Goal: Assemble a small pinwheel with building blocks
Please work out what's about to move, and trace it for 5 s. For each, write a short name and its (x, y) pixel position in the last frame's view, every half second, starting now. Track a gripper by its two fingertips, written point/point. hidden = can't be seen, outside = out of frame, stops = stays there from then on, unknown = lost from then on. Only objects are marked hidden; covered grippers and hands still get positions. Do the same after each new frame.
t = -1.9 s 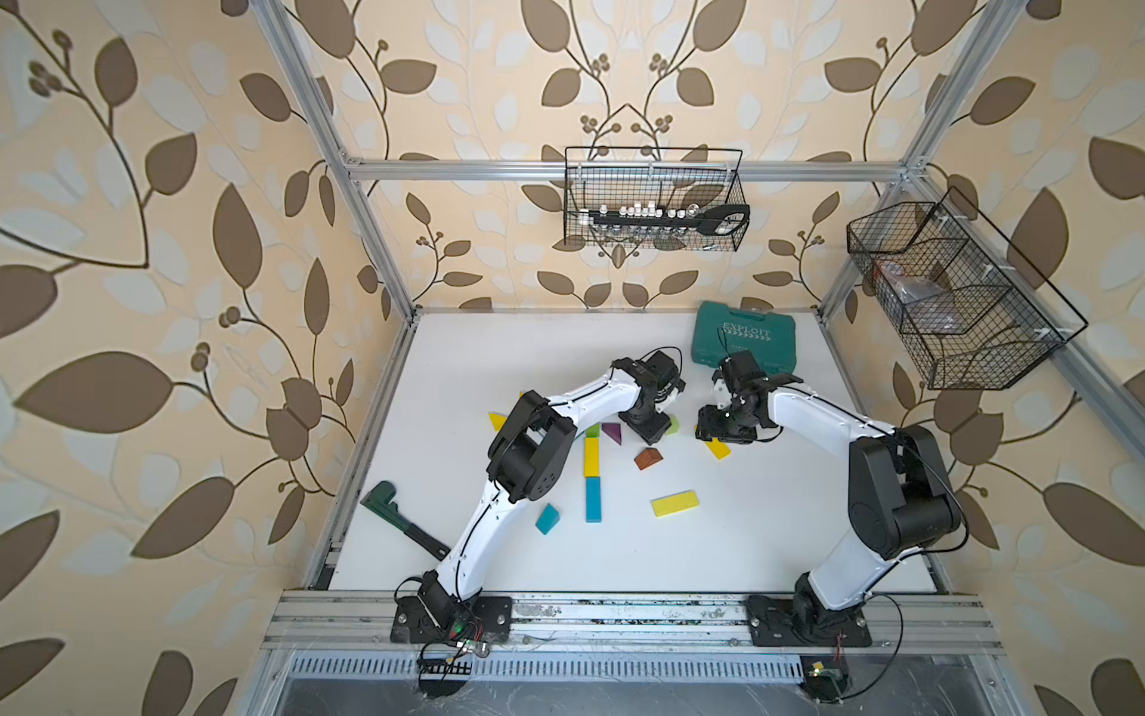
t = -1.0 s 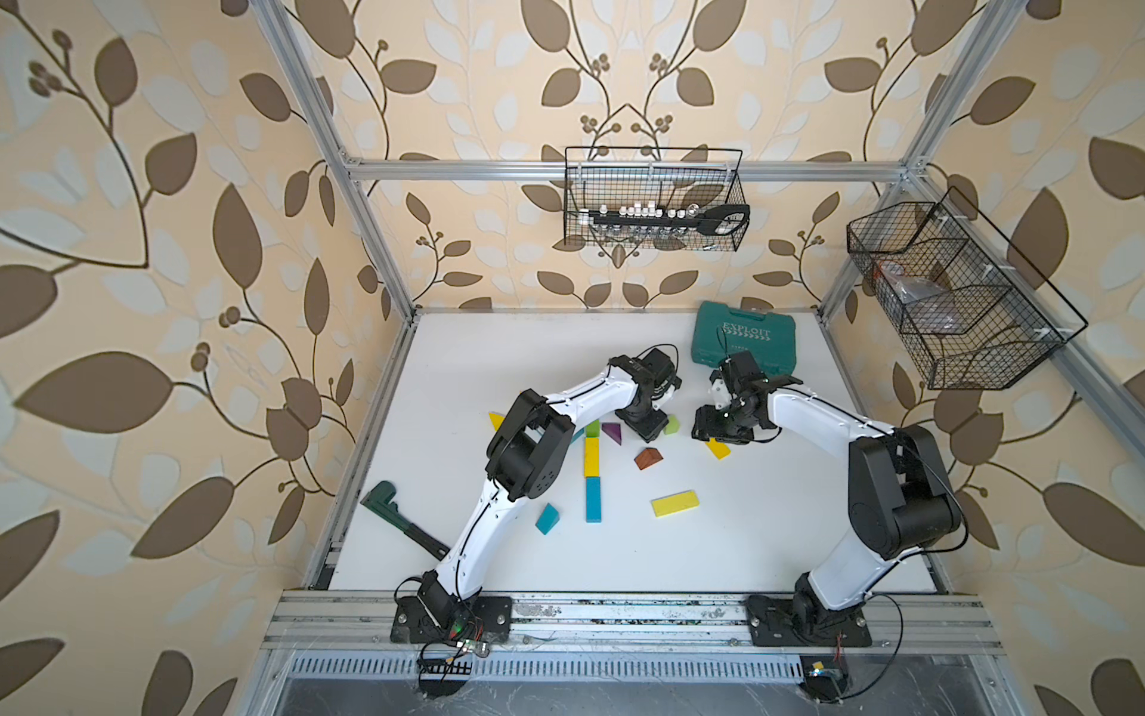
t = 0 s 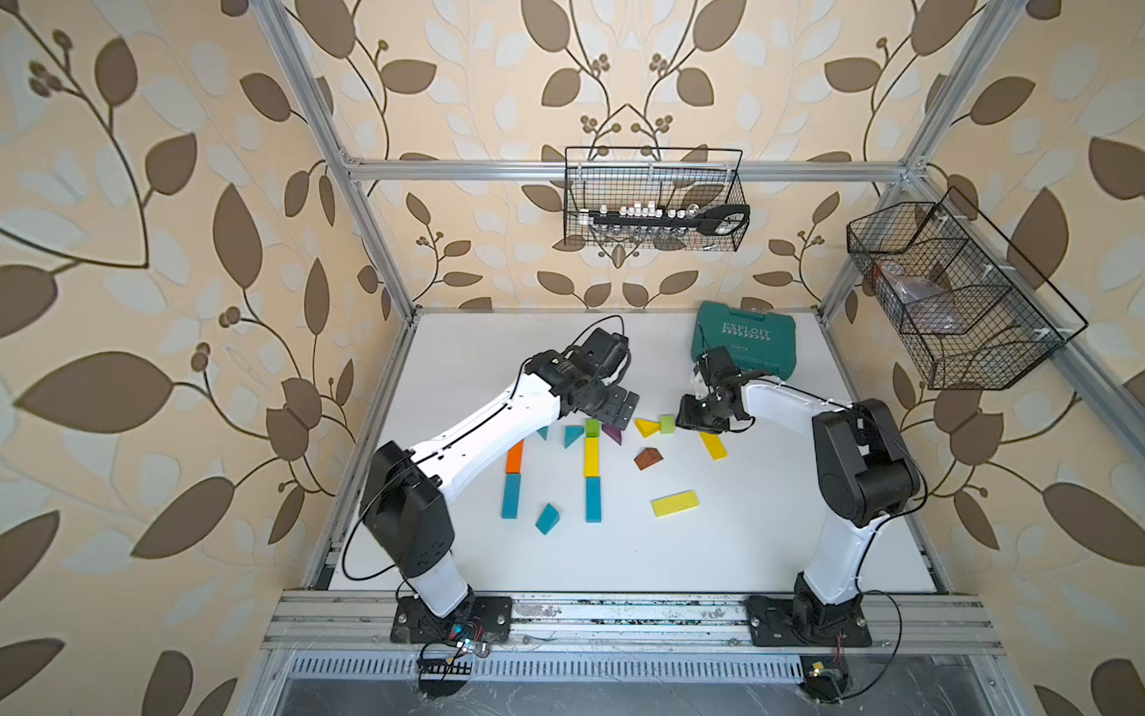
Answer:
teal wedge block: (547, 519) (547, 519) (547, 519) (547, 519) (547, 519) (569, 462) (614, 444) hidden hidden hidden (679, 423)
left gripper: (621, 430)/(635, 403) (586, 473)/(607, 461) (551, 516)/(580, 520) (540, 523)/(571, 532) (540, 517)/(564, 523) (567, 471)/(574, 455) (609, 450)/(618, 434) (622, 448)/(631, 433) (624, 449)/(633, 434) (609, 439)/(619, 422) (591, 435)/(600, 412)
right gripper: (678, 426)/(683, 405) (691, 431)/(693, 409) (704, 436)/(703, 413) (707, 440)/(705, 415) (709, 446)/(707, 419) (660, 499)/(639, 473) (651, 495)/(625, 467) (646, 479)/(624, 451) (642, 468)/(624, 443) (662, 453)/(649, 434) (686, 439)/(676, 424)

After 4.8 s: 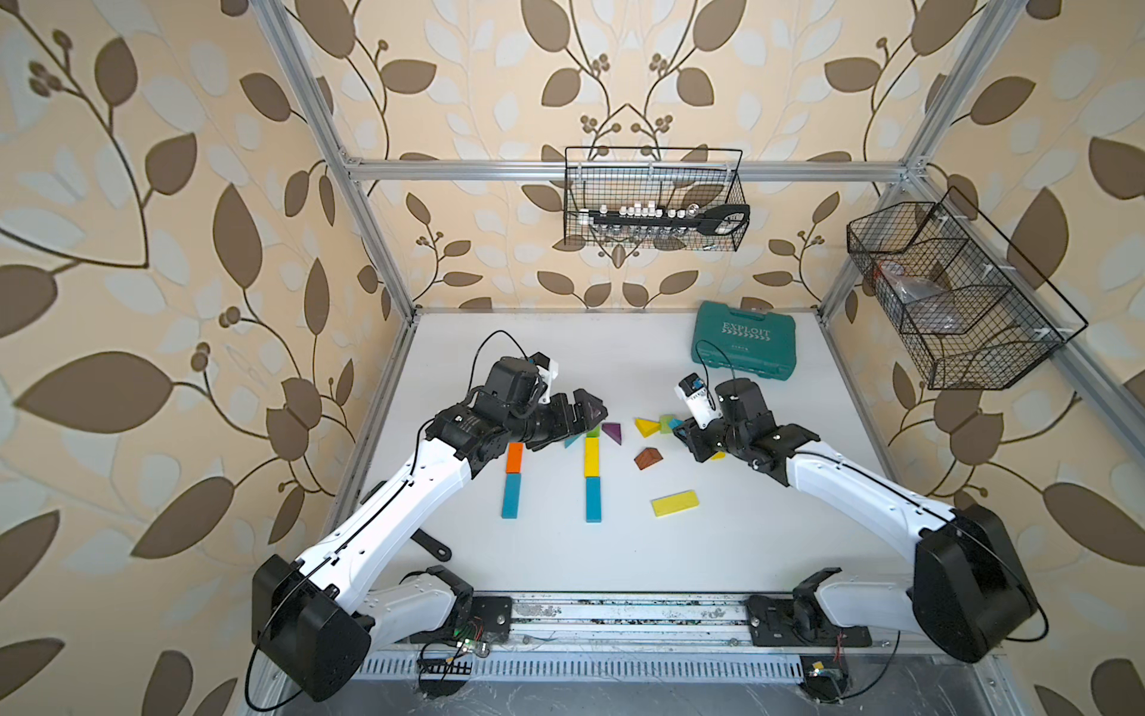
red-brown wedge block: (648, 458) (648, 458) (648, 458) (648, 458) (648, 458) (648, 458) (648, 458) (647, 460) (638, 460) (622, 440) (621, 444)
left gripper: (594, 430)/(605, 410) (586, 444)/(592, 416) (580, 455)/(583, 421) (580, 455)/(583, 421) (583, 456)/(587, 422) (598, 465)/(607, 437) (627, 466)/(643, 443) (648, 466)/(669, 451) (634, 459)/(649, 457) (620, 443)/(631, 431) (619, 446)/(628, 435)
right gripper: (683, 440)/(675, 426) (689, 436)/(679, 422) (692, 433)/(682, 421) (691, 435)/(680, 422) (692, 442)/(678, 428) (703, 437)/(689, 417) (726, 430)/(717, 410) (739, 429)/(732, 408) (706, 456)/(692, 432) (664, 488)/(635, 465) (643, 477)/(618, 462)

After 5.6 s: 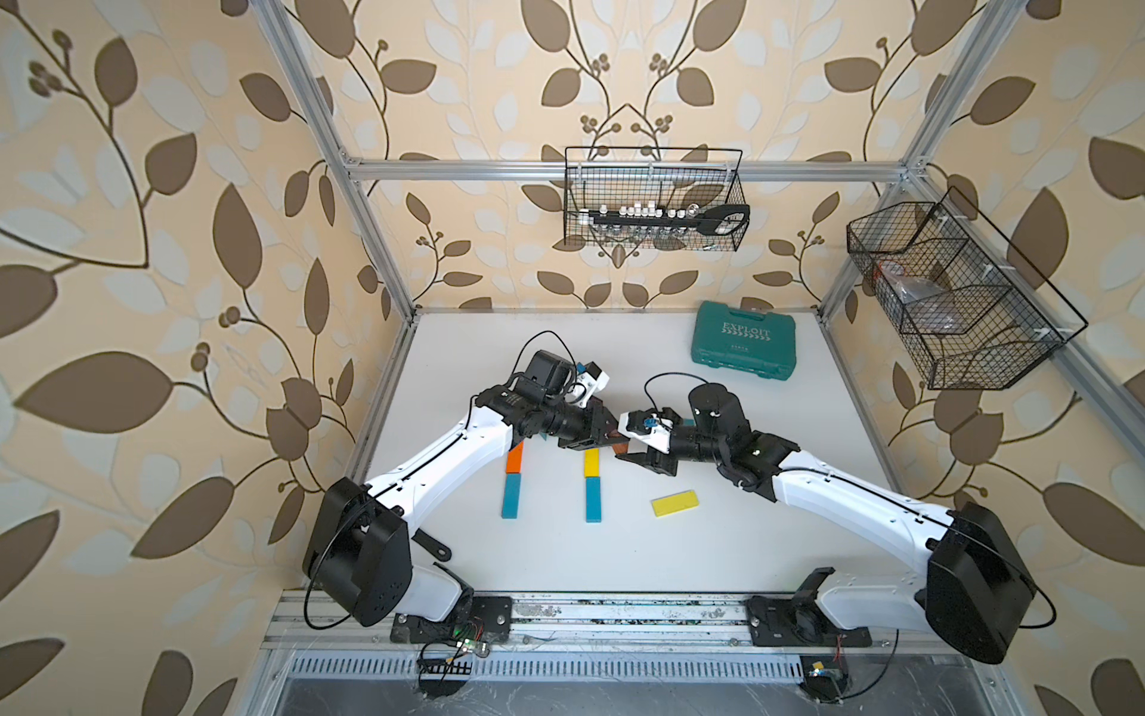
red-brown wedge block: (621, 444) (619, 444) (655, 406) (664, 388) (663, 391) stops
left gripper: (619, 446)/(628, 435) (608, 449)/(619, 421) (578, 428)/(587, 401) (569, 433)/(578, 410) stops
right gripper: (628, 462)/(615, 451) (624, 458)/(612, 449) (662, 426)/(651, 415) (669, 401)/(660, 383) (668, 404)/(660, 386) (668, 406)/(659, 389) (668, 407)/(659, 391) (672, 396)/(661, 381) (670, 376)/(657, 366) (673, 388)/(658, 381) (671, 392)/(655, 385)

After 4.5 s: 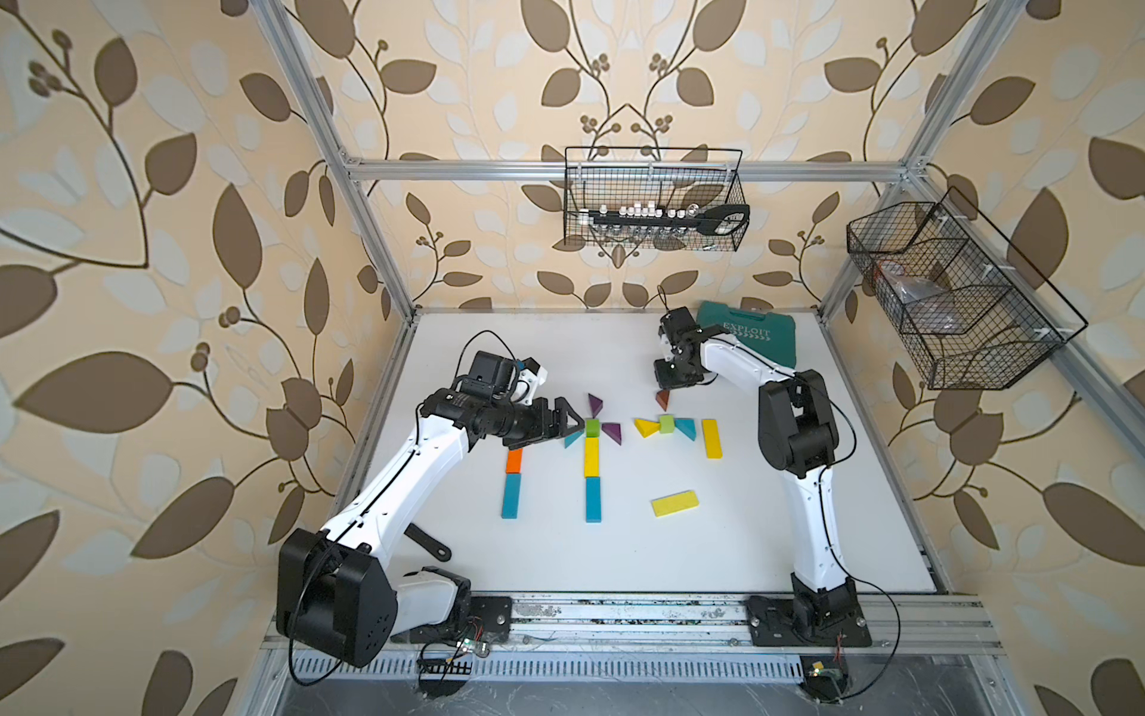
pale yellow bar block: (675, 503) (675, 503) (675, 503) (675, 503) (673, 499) (675, 469) stops
left gripper: (572, 437)/(581, 413) (571, 437)/(580, 413) (553, 435)/(560, 410) (540, 444)/(544, 412) stops
right gripper: (673, 388)/(658, 381) (671, 392)/(655, 385) (675, 447)/(657, 426) (680, 528)/(671, 498) (673, 511)/(671, 489) (666, 474)/(682, 464) (662, 467)/(682, 460) (660, 460)/(682, 458) (660, 458)/(682, 456) (657, 455)/(687, 454) (704, 443)/(715, 430)

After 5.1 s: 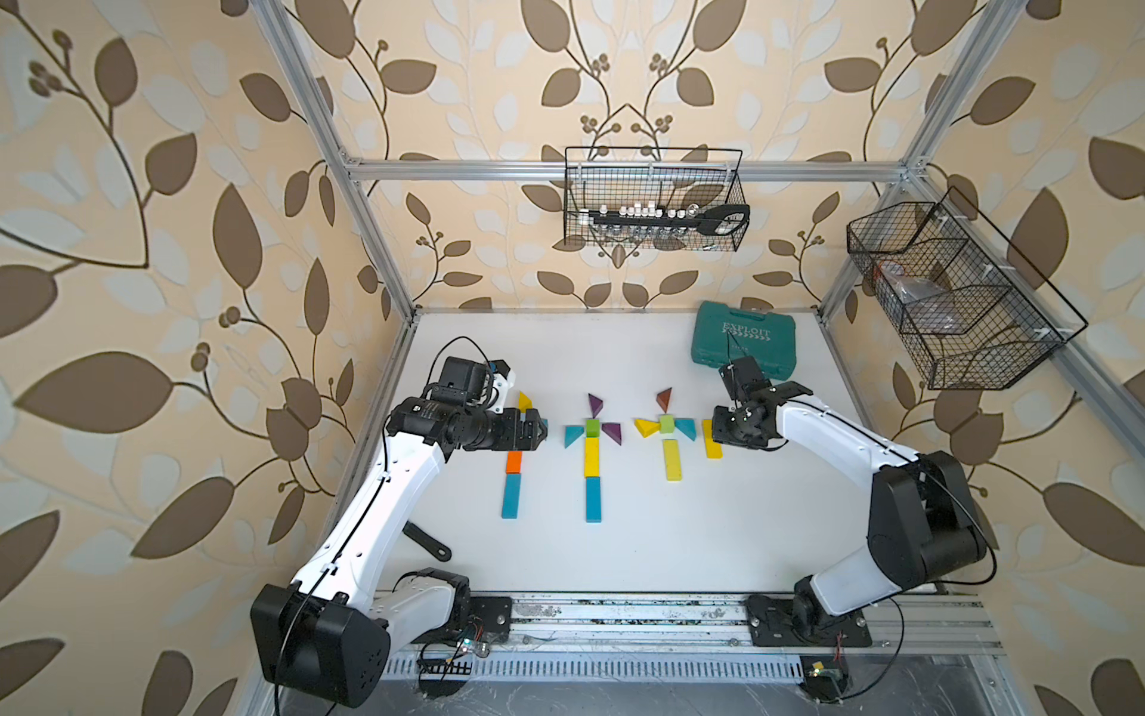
golden yellow bar block: (712, 439) (712, 439) (714, 439) (709, 482) (682, 504) stops
right gripper: (716, 440)/(721, 424) (703, 439)/(725, 440) (703, 437)/(725, 437) (698, 478)/(720, 480) (669, 500)/(693, 502) (663, 495)/(689, 496) (661, 488)/(690, 487) (659, 486)/(691, 484) (660, 497)/(691, 496) (662, 508)/(692, 508) (659, 515)/(692, 516)

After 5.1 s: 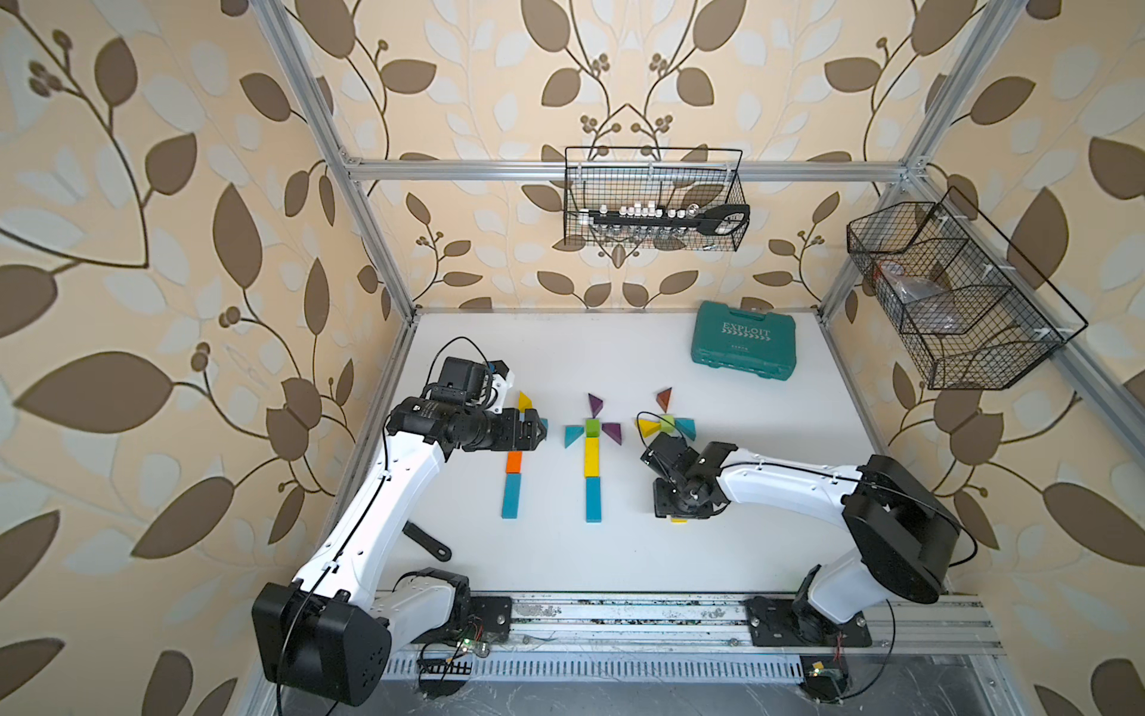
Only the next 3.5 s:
left gripper: (538, 447)/(542, 415) (537, 447)/(540, 415) (501, 446)/(492, 412) (488, 443)/(481, 413) stops
right gripper: (658, 516)/(692, 517) (653, 496)/(653, 462) (751, 447)/(755, 417) (742, 437)/(745, 409) stops

